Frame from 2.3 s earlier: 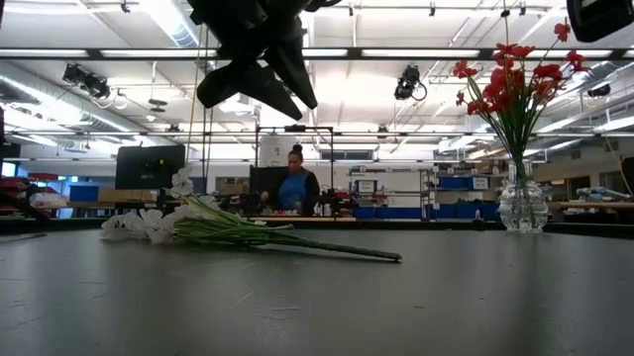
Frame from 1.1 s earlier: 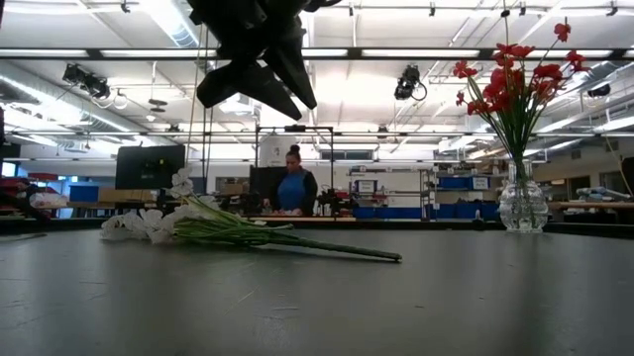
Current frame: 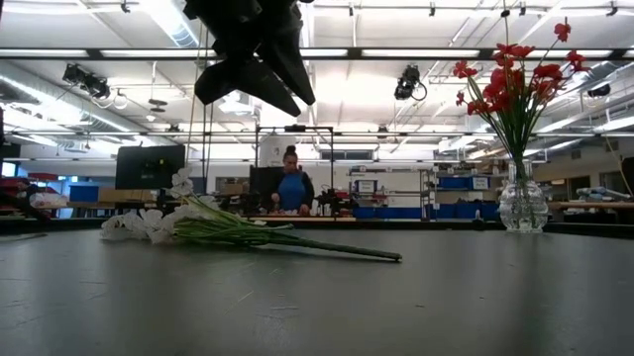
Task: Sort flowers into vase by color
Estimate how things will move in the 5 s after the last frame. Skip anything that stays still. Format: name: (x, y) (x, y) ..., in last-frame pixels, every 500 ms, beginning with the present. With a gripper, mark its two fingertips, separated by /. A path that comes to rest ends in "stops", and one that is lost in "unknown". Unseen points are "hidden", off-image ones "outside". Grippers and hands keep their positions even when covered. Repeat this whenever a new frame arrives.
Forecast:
white flower bouquet: (213, 226) (213, 226) (213, 226) (213, 226) (213, 226) (213, 226) (213, 226) (211, 228) (217, 196) (231, 143) (291, 47)
small white flower sprig: hidden hidden hidden hidden hidden hidden hidden hidden hidden (263, 187) (283, 77)
left gripper: (298, 115)/(312, 103) (296, 110)/(310, 99) (295, 108)/(309, 97) (296, 109)/(309, 98) (289, 101)/(300, 90) (255, 49)/(263, 35) (230, 38)/(236, 25) (207, 52)/(214, 41) (198, 54)/(205, 43) (200, 50)/(206, 38) (213, 34)/(219, 21)
right gripper: outside outside outside outside (484, 72)/(476, 38) (368, 123)/(360, 96) (285, 188)/(270, 172) (248, 223)/(221, 224) (244, 198)/(218, 202) (249, 149)/(236, 149) (311, 64)/(303, 56)

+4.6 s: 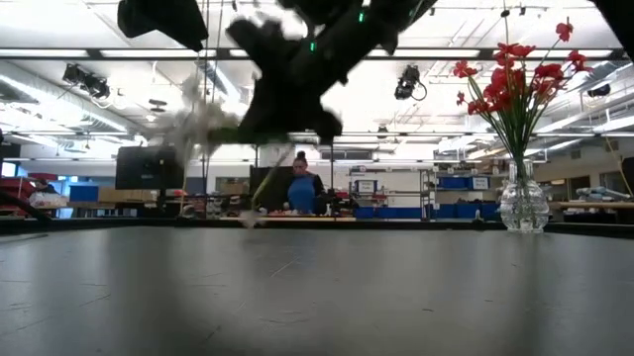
white flower bouquet: (234, 133) (305, 26) hidden hidden hidden hidden hidden hidden hidden hidden hidden
small white flower sprig: (263, 187) (288, 50) hidden (326, 236) stops
left gripper: (200, 49)/(206, 38) (216, 30)/(223, 17) outside outside outside outside outside outside (283, 14)/(295, 0) (286, 21)/(297, 3) (289, 29)/(299, 8)
right gripper: (250, 139)/(240, 138) (326, 45)/(319, 35) (414, 10)/(407, 7) outside outside outside (451, 3)/(443, 3) (451, 11)/(442, 1) (451, 19)/(440, 0) outside outside

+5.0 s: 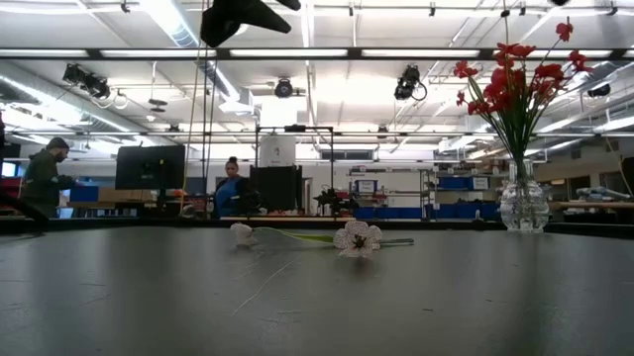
left gripper: (289, 30)/(299, 8) (298, 23)/(311, 2) (327, 32)/(342, 10) (336, 36)/(351, 15) (334, 39)/(348, 19) (333, 41)/(348, 21) (336, 45)/(350, 26) (336, 46)/(350, 27) (338, 46)/(352, 28) (340, 51)/(353, 32) (340, 53)/(353, 34)

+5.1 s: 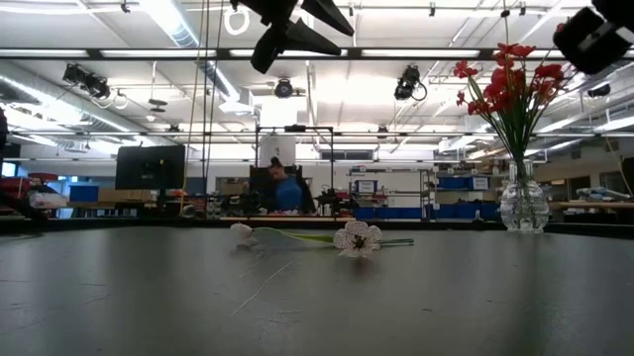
small white flower sprig: (329, 238) (329, 238) (329, 238) (329, 238) (329, 238) (329, 238) (329, 238) (316, 167) (299, 77) hidden hidden
left gripper: (340, 53)/(353, 35) (341, 51)/(354, 32) (324, 68)/(337, 50) (310, 51)/(324, 35) (261, 6)/(270, 0) (246, 14)/(250, 0) (241, 18)/(242, 2) (241, 19)/(242, 3) (241, 20)/(242, 4) (241, 20)/(242, 4) (247, 14)/(255, 0)
right gripper: outside outside outside outside (335, 65)/(339, 46) (368, 190)/(392, 186) (361, 237)/(387, 241) (348, 178)/(365, 182) (335, 97)/(343, 100) outside outside

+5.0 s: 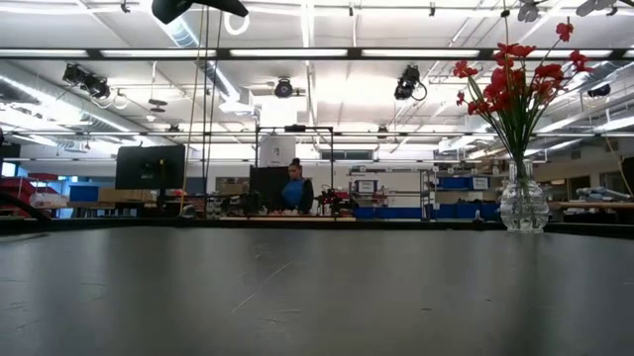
left gripper: (247, 14)/(255, 0) (254, 18)/(265, 0) (257, 20)/(268, 2) (257, 23)/(270, 5) (258, 25)/(270, 7) (258, 25)/(270, 7) outside outside (169, 12)/(166, 5) (145, 14)/(142, 7) (133, 19)/(130, 12)

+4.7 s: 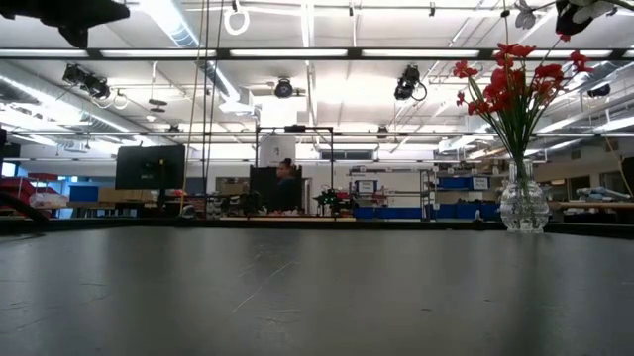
left gripper: (129, 15)/(126, 8) (136, 21)/(133, 14) (151, 35)/(148, 29) (164, 67)/(162, 61) (167, 84)/(165, 78) (168, 84)/(166, 78) (172, 83)/(170, 77) (169, 91)/(167, 85) (171, 93)/(169, 87) stops
right gripper: outside (505, 35)/(507, 29) (499, 49)/(501, 44) (493, 71)/(495, 65) (486, 92)/(488, 86) (482, 98)/(484, 92) (482, 92)/(484, 86) (479, 99)/(481, 94) (482, 104)/(484, 99) (481, 116)/(483, 110) (480, 121)/(482, 115)

